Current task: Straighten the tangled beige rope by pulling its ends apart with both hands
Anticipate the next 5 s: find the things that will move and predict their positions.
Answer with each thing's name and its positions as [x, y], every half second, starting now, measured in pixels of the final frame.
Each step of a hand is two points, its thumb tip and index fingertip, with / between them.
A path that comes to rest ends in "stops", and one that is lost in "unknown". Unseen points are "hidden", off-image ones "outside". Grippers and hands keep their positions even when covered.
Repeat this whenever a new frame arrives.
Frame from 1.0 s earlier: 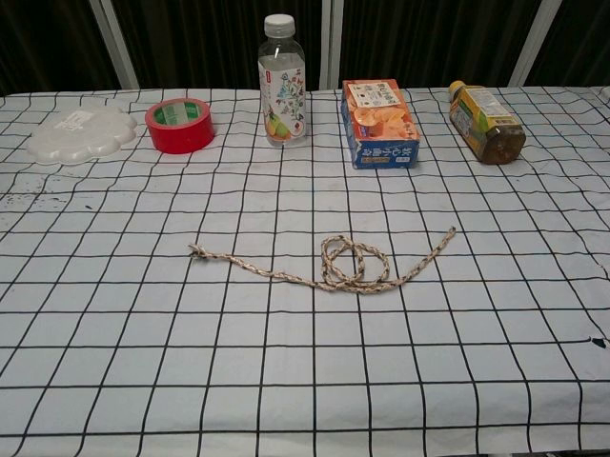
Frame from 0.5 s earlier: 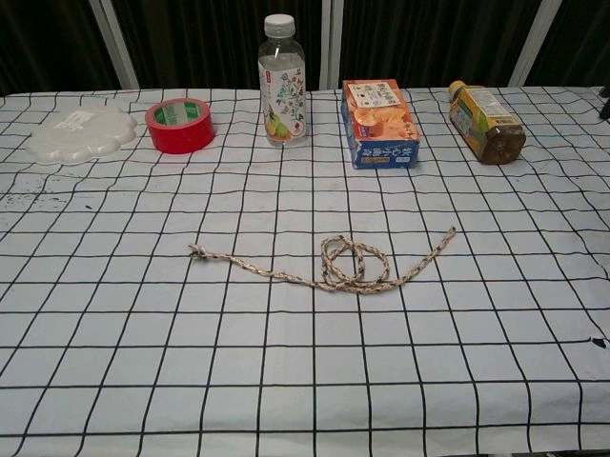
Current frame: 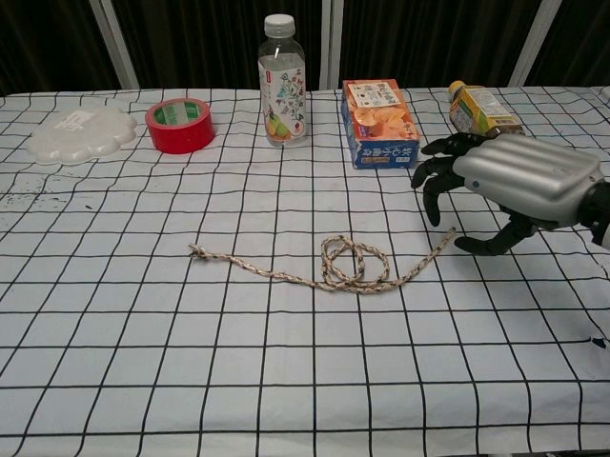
beige braided rope: [334, 267] [334, 267] [334, 267] [334, 267] [334, 265] [339, 260] [357, 250] stops
left hand: outside outside outside outside outside outside [149, 223]/[172, 193] [221, 269]/[232, 239] [265, 272]/[265, 250] [261, 272]/[255, 256] [265, 273]/[254, 261]
right hand: [457, 242]/[436, 224] [438, 263]/[419, 251] [432, 260]/[417, 254] [430, 256]/[420, 252] [431, 252]/[424, 249] [440, 232]/[433, 228] [455, 195]/[448, 193] [459, 198]/[452, 194] [462, 200]/[456, 198] [458, 206]/[452, 203] [457, 208]/[451, 205]

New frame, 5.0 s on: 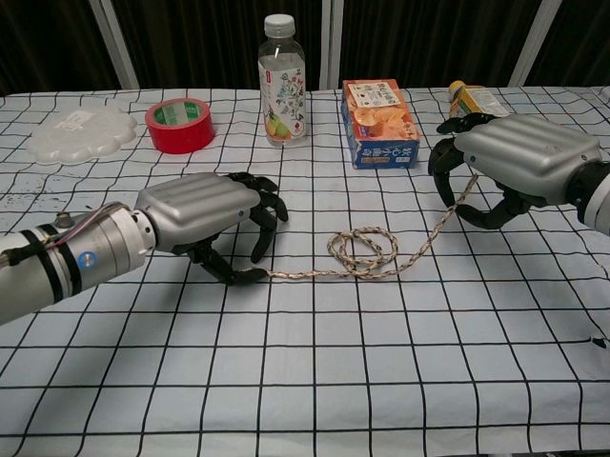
beige braided rope: [359, 251] [359, 251] [359, 251] [358, 251] [358, 240] [339, 204] [341, 219] [343, 233] [340, 237] stops
left hand: [265, 273]/[254, 261] [261, 277]/[254, 266] [264, 276]/[255, 268] [262, 275]/[253, 268] [253, 251]/[241, 248] [149, 177]/[138, 173] [91, 190]/[80, 188] [89, 224]/[78, 221] [87, 237]/[76, 234] [86, 245]/[83, 233] [76, 234]/[101, 188]
right hand: [457, 208]/[451, 205] [457, 210]/[450, 207] [457, 210]/[450, 207] [457, 210]/[450, 207] [472, 191]/[464, 187] [550, 153]/[542, 147] outside outside [608, 209]/[601, 205] [608, 215]/[604, 205] [608, 224]/[608, 190]

